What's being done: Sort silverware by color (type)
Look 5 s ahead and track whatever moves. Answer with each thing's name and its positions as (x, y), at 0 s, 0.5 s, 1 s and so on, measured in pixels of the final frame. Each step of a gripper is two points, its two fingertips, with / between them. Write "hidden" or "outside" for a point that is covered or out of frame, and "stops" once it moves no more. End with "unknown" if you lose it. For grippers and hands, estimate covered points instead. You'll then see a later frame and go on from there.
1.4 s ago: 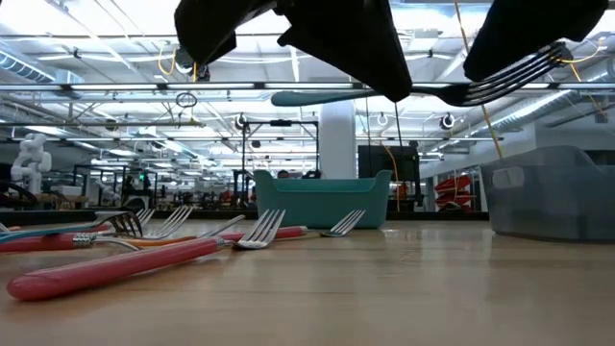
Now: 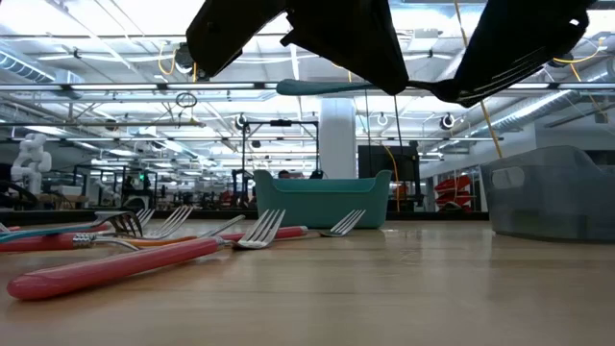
teal-handled fork: (418, 86) (438, 88) (457, 90) (480, 89) (516, 77) (552, 66) (563, 35) hidden hidden hidden hidden
robot's left gripper: (403, 86)/(403, 86) (404, 88)/(404, 88) (412, 77)/(411, 87) (401, 9)/(405, 11) (312, 40)/(313, 46) (278, 112)/(277, 121) (256, 64)/(253, 61) outside outside outside outside
robot's right gripper: (448, 118)/(450, 127) (450, 125)/(450, 125) (473, 139)/(473, 140) (529, 119)/(529, 119) (599, 117)/(598, 117) outside (581, 69)/(580, 69) outside outside outside outside

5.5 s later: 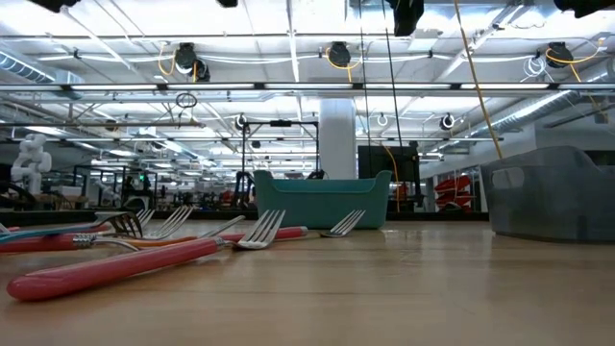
teal-handled fork: hidden hidden hidden hidden hidden hidden hidden hidden (367, 12) (507, 13) (511, 14)

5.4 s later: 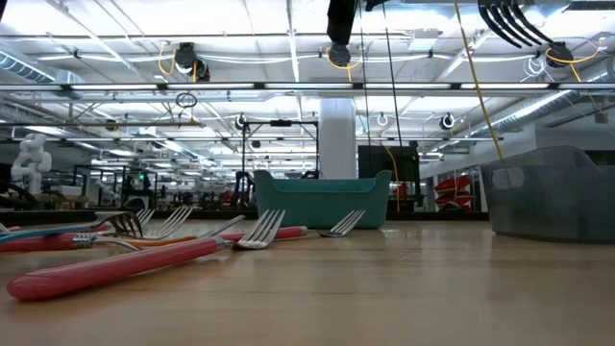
teal-handled fork: (508, 15) (503, 17) (538, 17) hidden hidden hidden hidden hidden hidden hidden hidden
robot's left gripper: outside outside (471, 30)/outside outside (395, 104)/(410, 103) outside outside outside (374, 12)/outside stops

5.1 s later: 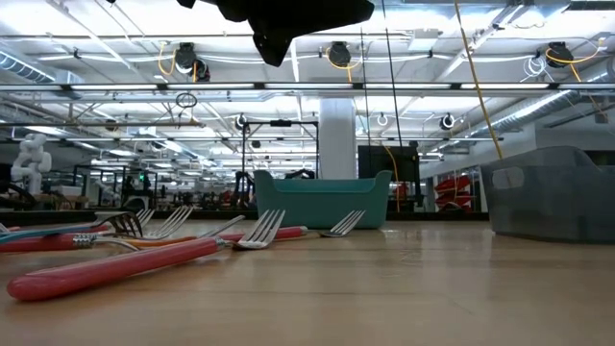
robot's left gripper: (374, 11)/outside (376, 5)/outside (377, 4)/outside (377, 5)/outside (377, 6)/outside (377, 6)/outside (377, 5)/outside (377, 5)/outside (377, 5)/outside (364, 32)/(365, 12) (289, 116)/(283, 106)
robot's right gripper: outside outside outside outside outside outside outside outside (449, 67)/(443, 70) (372, 102)/(368, 103) (353, 126)/(351, 128)

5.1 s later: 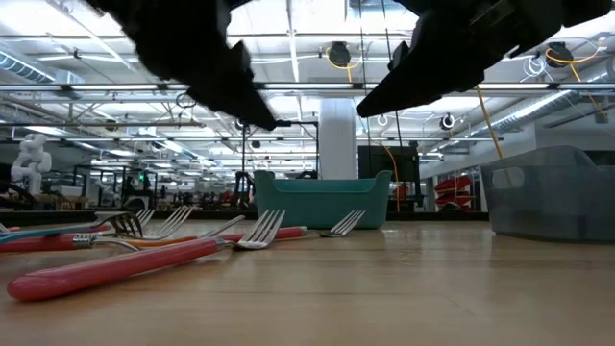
pink-handled fork: (154, 258) (154, 258) (154, 258) (154, 258) (165, 260) (192, 266) (242, 266) (254, 266) stops
pink-handled fork: (281, 232) (281, 232) (281, 232) (281, 232) (281, 232) (281, 232) (278, 232) (284, 233) (290, 233) (296, 232) (297, 232)
robot's left gripper: (273, 130)/(266, 121) (266, 159)/(266, 159) (289, 189)/(293, 193) (308, 198)/(315, 201) (300, 221)/(311, 227) (292, 216)/(307, 227) (291, 238)/(305, 250) (298, 248)/(300, 251) (303, 244)/(305, 246) (328, 211)/(329, 213) (318, 196)/(320, 198)
robot's right gripper: (357, 127)/(355, 129) (368, 144)/(365, 145) (400, 177)/(397, 176) (401, 178)/(398, 177) (401, 177)/(397, 176) (401, 177)/(397, 176) (400, 176)/(397, 176) (408, 180)/(404, 180) (425, 79)/(418, 84) outside/(454, 5) outside

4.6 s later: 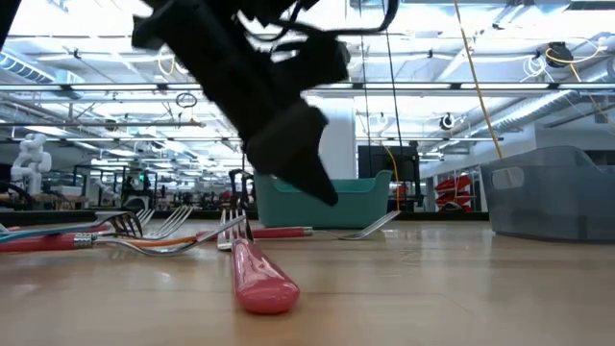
pink-handled fork: (297, 232) (297, 232) (297, 232) (301, 231) (305, 230) (309, 230) stops
robot's left gripper: (334, 199)/(336, 201) (310, 203)/(312, 206) (304, 219)/(308, 230) (299, 252)/(301, 262) (312, 252)/(312, 254) (315, 217)/(315, 218) (271, 185)/(271, 186) (326, 138)/(326, 138) (328, 203)/(328, 209) (324, 225)/(324, 236) (331, 254)/(331, 260)
robot's right gripper: outside/(462, 1) outside outside outside/(467, 1) outside/(466, 1) (485, 10)/(473, 18) (493, 33)/(481, 39) (502, 38)/(490, 44) stops

